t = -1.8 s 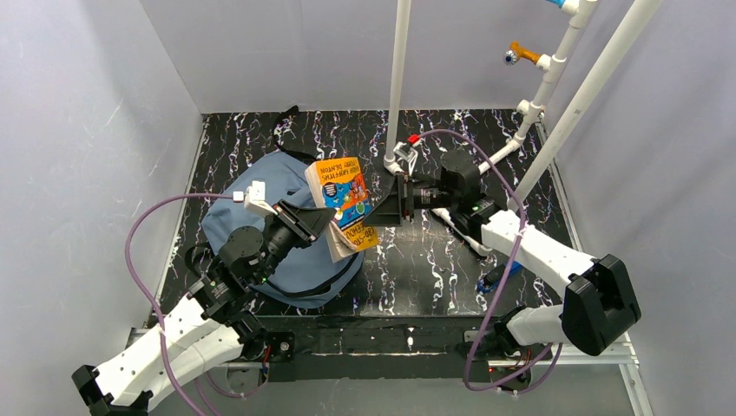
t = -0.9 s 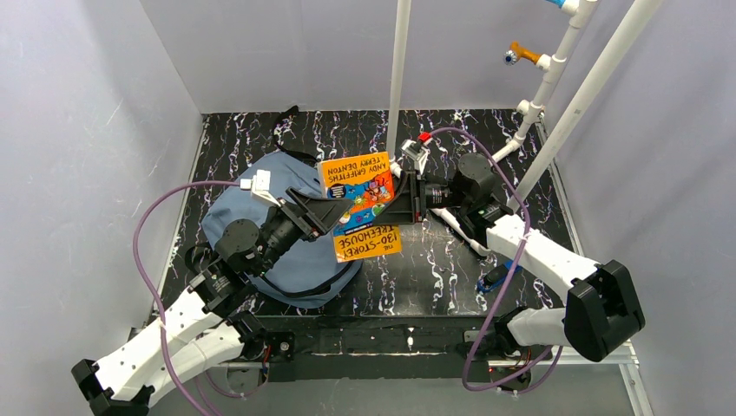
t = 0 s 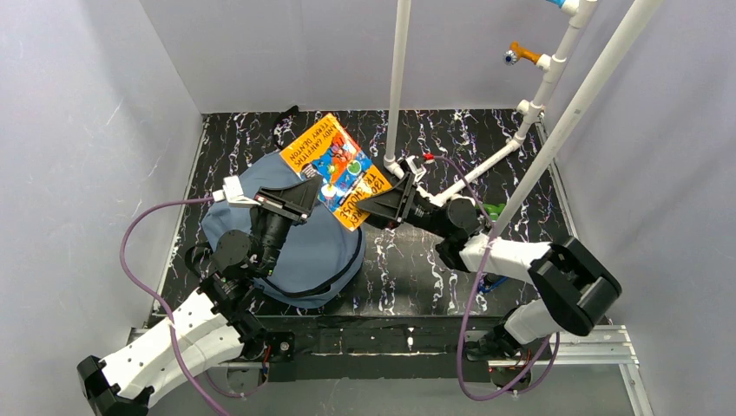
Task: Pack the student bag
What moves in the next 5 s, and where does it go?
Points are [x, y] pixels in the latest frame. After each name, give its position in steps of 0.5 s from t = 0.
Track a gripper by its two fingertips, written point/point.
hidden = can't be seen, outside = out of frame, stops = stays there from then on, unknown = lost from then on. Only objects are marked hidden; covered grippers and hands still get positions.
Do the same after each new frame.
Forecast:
orange paperback book: [336, 171] [323, 170] [339, 173] [388, 182] [414, 194] [418, 200] [398, 215] [358, 231] [330, 235] [307, 232] [297, 235]
blue backpack: [284, 230] [284, 230] [284, 230] [284, 230] [284, 230] [284, 230] [286, 233] [286, 236] [289, 240] [294, 244] [294, 245]
robot's left gripper: [316, 176]/[318, 175] [304, 183]/[306, 181] [263, 222]/[289, 210] [330, 231]/[357, 249] [339, 246]/[359, 273] [326, 239]/[331, 244] [292, 216]/[292, 216] [307, 211]/[308, 212] [303, 214]/[303, 215] [309, 210]/[310, 211] [308, 210]/[308, 210]
robot's right gripper: [357, 202]/[349, 210] [347, 193]/[345, 196] [366, 182]/[367, 186] [412, 188]/[419, 187] [431, 207]/[439, 206] [433, 209]/[441, 207] [405, 225]/[412, 223] [372, 247]/[374, 251] [352, 227]/[354, 233] [297, 236]/[303, 245] [305, 259]/[321, 264]

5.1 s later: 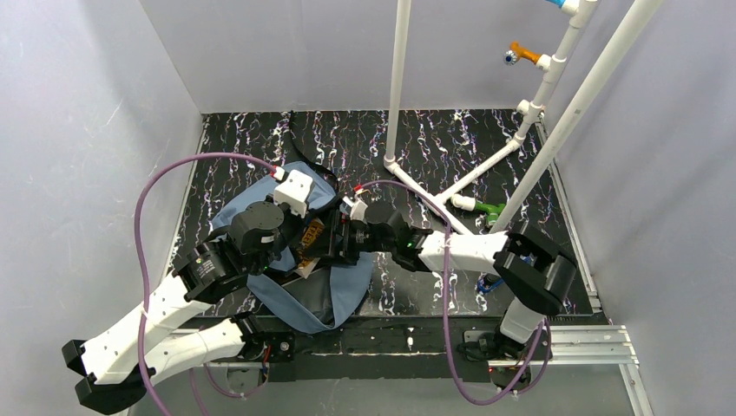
blue backpack: [294, 245] [291, 241] [288, 238] [289, 238] [293, 236] [296, 232] stops
robot's left gripper: [308, 210]/[308, 210] [307, 209]/[308, 210] [305, 214]/[305, 215] [306, 230]/[306, 230] [319, 260]/[319, 260] [310, 245]/[310, 245] [305, 252]/[305, 252] [305, 254]/[305, 254] [305, 257]/[305, 257] [304, 258]/[305, 258] [299, 220]/[328, 224]
robot's right gripper: [303, 254]/[320, 261] [288, 260]/[288, 260] [320, 259]/[336, 254] [340, 239]/[362, 231] [359, 233]/[359, 233] [361, 235]/[371, 232] [339, 194]/[353, 191] [333, 204]/[340, 202] [331, 206]/[331, 206] [344, 204]/[344, 204] [346, 198]/[346, 198]

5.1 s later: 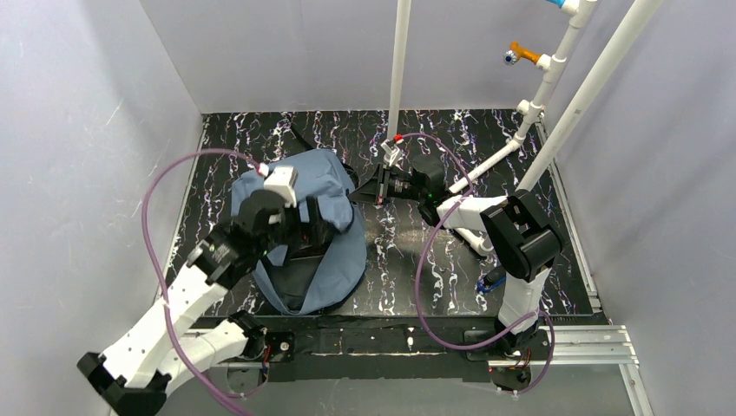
robot's left gripper: [299, 221]/[328, 225] [289, 238]/[317, 252] [298, 207]/[328, 219] [330, 181]/[341, 183] [333, 176]/[337, 176] [306, 162]/[330, 163] [307, 239]/[320, 236] [326, 205]/[339, 204] [331, 203]/[340, 201] [317, 208]/[332, 207] [300, 253]/[319, 255]
robot's right gripper: [346, 198]/[346, 198] [346, 203]/[346, 203] [346, 202]/[346, 202] [351, 210]/[351, 210] [348, 256]/[348, 256] [343, 233]/[343, 233] [350, 200]/[350, 200] [352, 198]/[352, 198] [351, 239]/[351, 239] [344, 240]/[344, 240] [344, 224]/[344, 224]

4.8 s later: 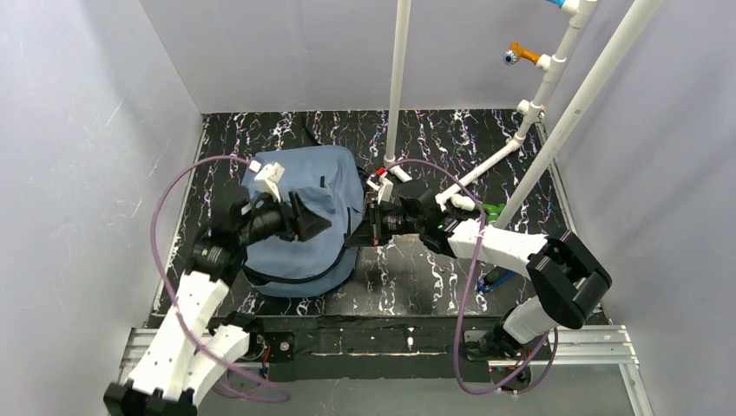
robot's left gripper: [317, 219]/[329, 223] [306, 258]/[323, 255] [345, 261]/[364, 274] [304, 222]/[328, 231] [341, 245]/[356, 253] [331, 213]/[349, 210] [344, 229]/[351, 207] [356, 227]/[359, 214] [357, 222]/[357, 222] stops
robot's right gripper: [345, 244]/[345, 244] [345, 212]/[345, 212] [339, 193]/[339, 193] [342, 192]/[342, 192] [344, 193]/[344, 193] [346, 209]/[346, 209] [349, 220]/[349, 220] [351, 222]/[351, 222] [351, 224]/[352, 222] [353, 195]/[373, 198] [343, 217]/[345, 218]

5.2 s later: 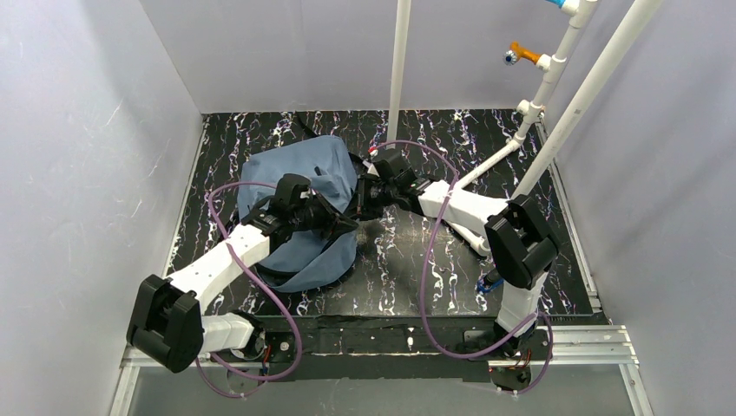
robot's left gripper: [357, 227]/[357, 227] [343, 232]/[343, 232] [359, 243]/[359, 243] [356, 248]/[360, 248] [348, 247]/[359, 246] [342, 234]/[356, 234] [342, 231]/[358, 235] [348, 236]/[353, 238] [349, 241]/[352, 242] stops
robot's right gripper: [343, 217]/[344, 218] [332, 217]/[333, 217] [355, 212]/[373, 215] [352, 227]/[355, 228] [352, 228]/[353, 228] [351, 228]/[352, 228] [350, 227]/[351, 228] [349, 227]/[350, 227] [348, 227]/[350, 227] [346, 228]/[348, 228] [342, 227]/[343, 227]

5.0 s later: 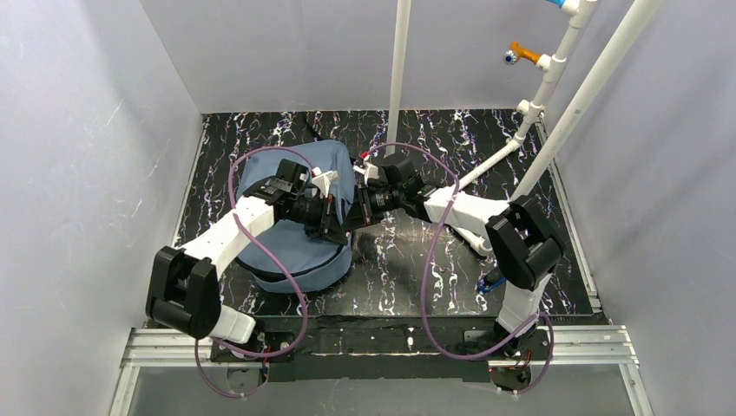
blue backpack: [297, 216] [297, 215] [297, 215] [298, 213] [296, 208] [296, 206] [300, 201] [306, 195] stops
robot's left gripper: [348, 243]/[348, 243] [352, 238]/[352, 238] [351, 235]/[351, 235] [340, 250]/[340, 250] [338, 263]/[338, 263] [349, 249]/[349, 249] [336, 257]/[336, 257] [307, 259]/[307, 259] [323, 250]/[323, 250] [318, 249]/[318, 249] [284, 237]/[284, 237]
robot's right gripper: [341, 228]/[342, 228] [344, 223]/[345, 223] [344, 223]/[345, 223] [344, 220]/[346, 220] [343, 197]/[347, 197] [342, 234]/[364, 236] [346, 235]/[348, 235] [373, 206]/[373, 206] [358, 229]/[382, 231] [357, 230]/[360, 231] [361, 229]/[361, 229]

